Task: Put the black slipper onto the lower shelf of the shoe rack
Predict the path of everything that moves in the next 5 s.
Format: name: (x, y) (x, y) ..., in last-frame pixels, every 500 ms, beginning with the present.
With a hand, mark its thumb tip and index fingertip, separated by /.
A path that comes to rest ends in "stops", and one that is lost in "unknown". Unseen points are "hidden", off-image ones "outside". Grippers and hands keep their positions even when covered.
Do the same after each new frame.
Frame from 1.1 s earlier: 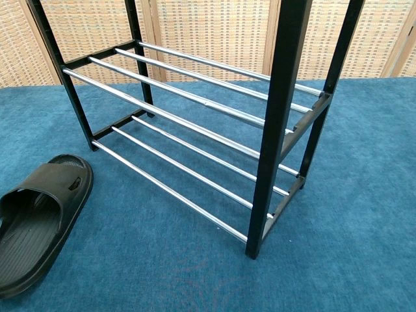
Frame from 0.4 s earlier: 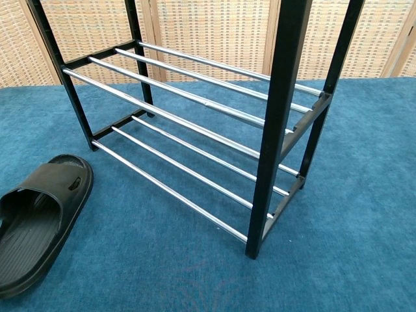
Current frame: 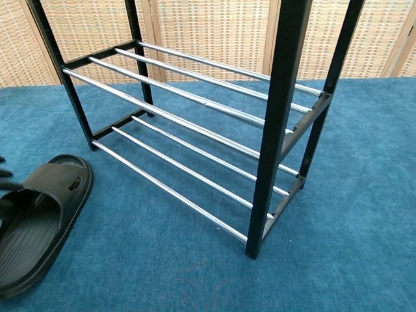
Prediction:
black slipper: (39, 222) (39, 222) (37, 220) (35, 217) (53, 206) (101, 187) (160, 172) (199, 179) (223, 185) (233, 195) (235, 198)
black and chrome shoe rack: (207, 112) (207, 112) (207, 112) (207, 112) (207, 112) (207, 112) (207, 112) (207, 112) (212, 111) (216, 110) (216, 110)
five-fingered robot hand: (0, 224)/(14, 206) (0, 250)/(72, 246) (0, 258)/(66, 270) (0, 261)/(58, 269) (1, 273)/(60, 279) (40, 263)/(95, 272) (110, 229)/(156, 245) (150, 230)/(197, 253) (174, 234)/(221, 260) (185, 239)/(239, 284) (157, 232)/(210, 279)

